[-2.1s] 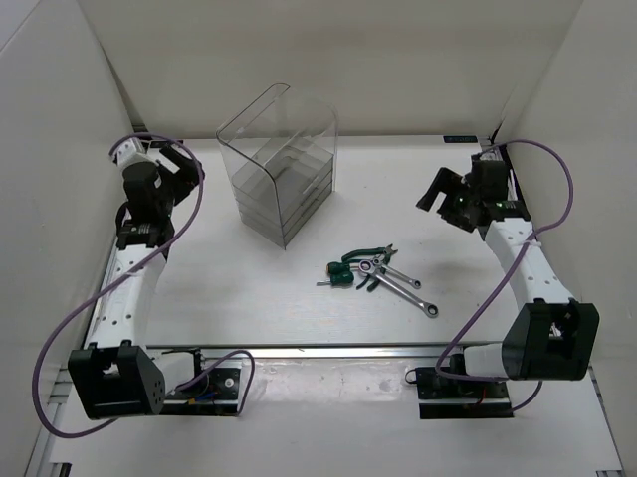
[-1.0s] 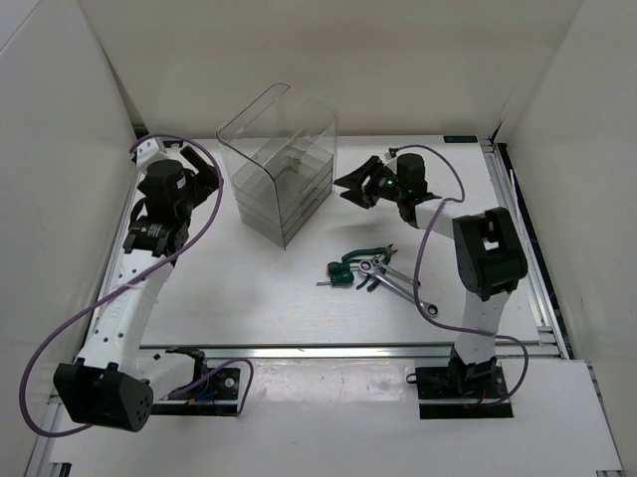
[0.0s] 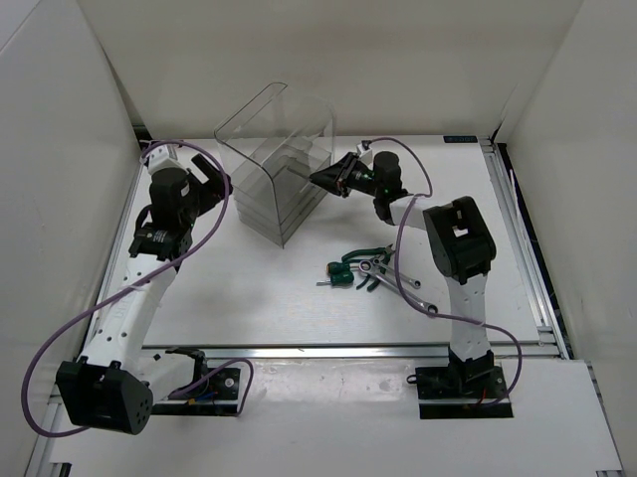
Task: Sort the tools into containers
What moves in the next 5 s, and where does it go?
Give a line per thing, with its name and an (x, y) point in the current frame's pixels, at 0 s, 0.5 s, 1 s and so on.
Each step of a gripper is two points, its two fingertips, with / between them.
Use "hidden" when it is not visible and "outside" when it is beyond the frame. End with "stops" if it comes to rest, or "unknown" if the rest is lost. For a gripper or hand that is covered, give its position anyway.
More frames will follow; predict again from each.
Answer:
clear plastic drawer organizer: (279, 165) (279, 165) (282, 168) (284, 168) (286, 168) (286, 168) (287, 168) (289, 166) (293, 164) stops
clear hinged lid: (281, 144) (281, 144) (284, 147) (288, 147) (291, 147) (292, 147) (293, 145) (295, 143) (299, 137) (304, 132) (307, 114)
clear plastic drawer: (285, 204) (284, 204) (286, 207) (288, 208) (290, 209) (290, 209) (290, 208) (292, 206) (295, 204) stops
robot's left gripper: (199, 193)/(226, 176) (213, 198)/(238, 184) (247, 195)/(270, 195) (261, 206)/(280, 214) (270, 209)/(286, 216) (273, 208)/(290, 216) (278, 200)/(295, 204) (281, 191)/(298, 194) (280, 170)/(287, 170) (285, 156)/(285, 156) (276, 132)/(276, 131)
robot's right gripper: (310, 176)/(311, 179) (311, 179)/(311, 179) (320, 182)/(320, 182) (326, 182)/(326, 182) (328, 184)/(328, 184) (331, 182)/(331, 182) (331, 182)/(331, 182) (332, 180)/(332, 180) (331, 180)/(331, 180) (344, 171)/(345, 180) (379, 225)/(388, 231)

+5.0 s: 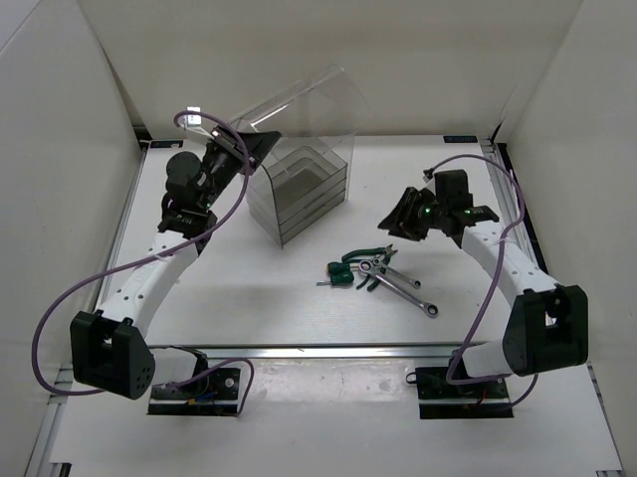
clear hinged lid: (307, 114) (307, 106) (305, 102) (304, 100) (304, 100) (305, 99) (308, 96) (310, 95) (310, 95) (310, 97) (314, 102)
small silver wrench: (397, 273) (397, 273) (397, 273) (395, 273) (390, 269) (368, 231) (329, 178) (313, 170) (303, 180) stops
large silver wrench: (398, 288) (398, 288) (398, 288) (398, 288) (398, 288) (393, 296) stops
robot's left gripper: (276, 132)/(276, 131) (270, 118)/(270, 118) (268, 114)/(268, 113) (268, 111)/(268, 111) (268, 111)/(267, 111) (269, 109)/(268, 109) (276, 109)/(276, 108) (279, 110)/(279, 109) (279, 109)/(279, 108) (279, 111)/(279, 111) (280, 118)/(280, 117)
robot's right gripper: (379, 225)/(389, 231) (388, 268)/(400, 267) (392, 274)/(404, 270) (392, 272)/(397, 269) (391, 269)/(392, 268) (374, 232)/(375, 231) (320, 176)/(321, 176) (310, 165)/(311, 166) (312, 161)/(321, 168) (363, 232)/(374, 234) (384, 286)/(398, 288)

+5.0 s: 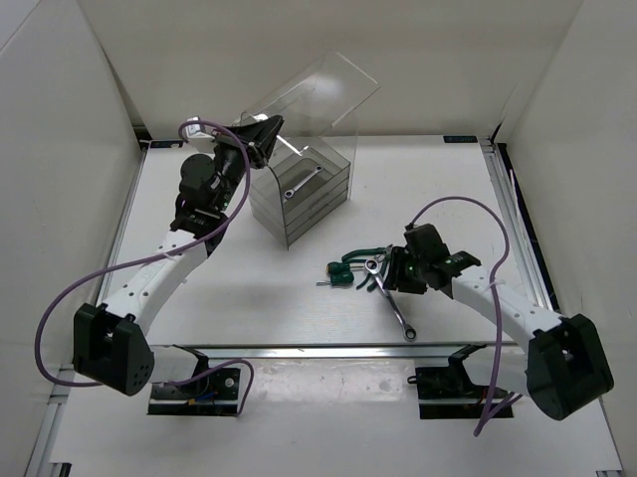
clear hinged lid: (314, 102) (312, 111) (312, 112) (312, 112) (313, 111) (313, 110) (312, 114) (312, 123) (312, 133) (307, 143) (303, 148)
large silver wrench: (390, 299) (388, 300) (383, 296) (333, 202) (306, 171) (296, 166) (294, 172) (294, 177) stops
robot's left gripper: (280, 118)/(280, 117) (279, 125)/(279, 124) (280, 126)/(279, 125) (281, 127)/(281, 125) (283, 126)/(282, 124) (285, 126)/(284, 124) (285, 126)/(284, 123) (285, 139)/(284, 136) (281, 191)/(286, 172) (272, 193)/(283, 179) (259, 177)/(279, 169)
robot's right gripper: (384, 286)/(398, 288) (380, 300)/(389, 302) (382, 297)/(382, 297) (332, 202)/(332, 202) (302, 171)/(302, 171) (294, 161)/(294, 161) (293, 170)/(300, 175) (301, 176)/(309, 183) (328, 172)/(334, 180) (359, 191)/(367, 203) (368, 222)/(373, 232)

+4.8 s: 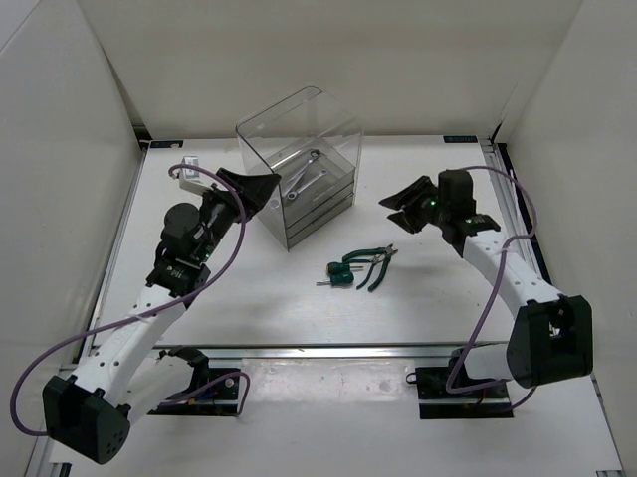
clear plastic drawer: (304, 207) (304, 207) (304, 207) (304, 207) (303, 206) (308, 206) (323, 216) (330, 222) stops
robot's left gripper: (263, 186)/(278, 174) (253, 168)/(275, 162) (245, 165)/(267, 157) (246, 166)/(267, 157) (247, 166)/(268, 157) (250, 160)/(269, 150) (252, 157)/(267, 144) (250, 156)/(265, 141) (249, 167)/(265, 152) (250, 179)/(265, 164) (248, 182)/(264, 168)
robot's right gripper: (380, 201)/(388, 214) (350, 211)/(352, 218) (335, 188)/(336, 195) (332, 192)/(333, 200) (328, 198)/(328, 199) (336, 203)/(336, 203) (353, 224)/(353, 224) (359, 231)/(362, 238) (363, 259)/(372, 259) (381, 276)/(392, 278) (376, 270)/(388, 272)

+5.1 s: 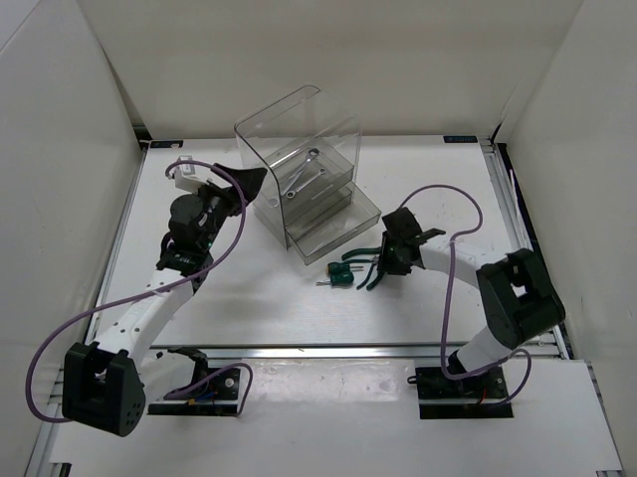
large green-handled pliers: (372, 262) (385, 271) (399, 262) (363, 227) (345, 216) (333, 210) (330, 215) (330, 217) (330, 217) (328, 214) (321, 215)
small green-handled cutters: (366, 269) (366, 271) (376, 280) stops
robot's right gripper: (380, 270)/(388, 272) (394, 277)/(396, 278) (420, 276)/(422, 277) (381, 234)/(383, 234) (352, 210)/(353, 210) (350, 215)/(352, 215) (336, 210)/(347, 210) (345, 200)/(359, 201) (335, 220)/(348, 220) (342, 222)/(344, 222) (332, 218)/(339, 219)

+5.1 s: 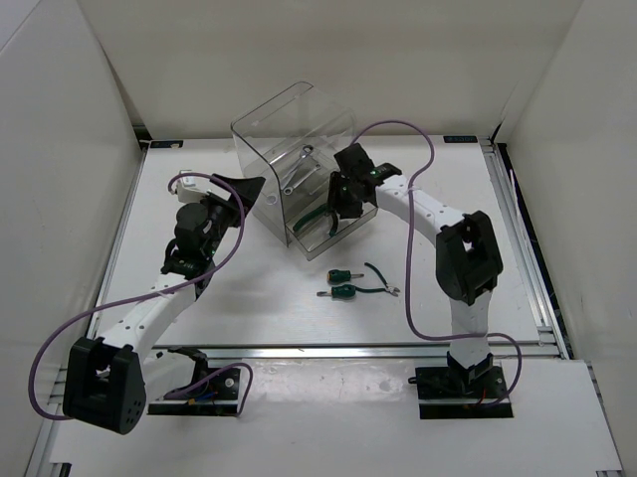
small green-handled cutters: (378, 282) (378, 282) (378, 282) (378, 282) (378, 282) (378, 282) (378, 281) (385, 272) (368, 224) (337, 197) (334, 200)
robot's right gripper: (327, 214)/(340, 216) (334, 201)/(344, 204) (329, 224)/(332, 224) (323, 215)/(336, 219) (347, 198)/(359, 201) (383, 276)/(393, 276) (380, 273)/(387, 273) (402, 269)/(402, 269) (379, 208)/(379, 208) (348, 192)/(348, 192) (338, 194)/(350, 203)

